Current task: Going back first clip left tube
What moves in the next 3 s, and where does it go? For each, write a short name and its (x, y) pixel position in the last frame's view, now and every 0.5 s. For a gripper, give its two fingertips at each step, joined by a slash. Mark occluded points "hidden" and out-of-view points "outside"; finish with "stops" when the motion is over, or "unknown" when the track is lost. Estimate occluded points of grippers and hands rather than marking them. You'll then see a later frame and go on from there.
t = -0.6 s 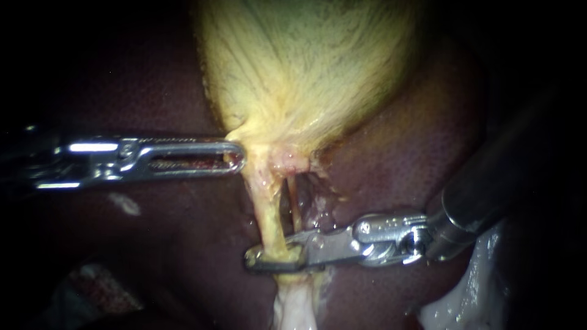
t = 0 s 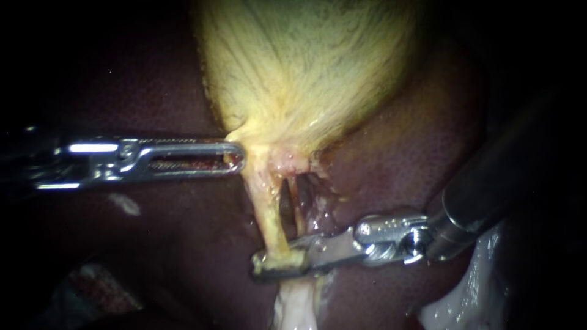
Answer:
translucent plastic clip: (280, 260) (281, 256) (282, 251) (283, 247) (281, 247) (281, 247) (286, 248)
left gripper: (241, 153)/(244, 160) (241, 153)/(244, 161) (241, 154)/(243, 161) (240, 154)/(243, 162) (241, 155)/(243, 162) (242, 156)/(245, 163) (259, 157)/(262, 164)
right gripper: (257, 257)/(251, 274) (268, 241)/(261, 272) (278, 225)/(270, 270) (295, 211)/(287, 267) (333, 203)/(331, 259) (360, 184)/(360, 244) (365, 184)/(367, 245)

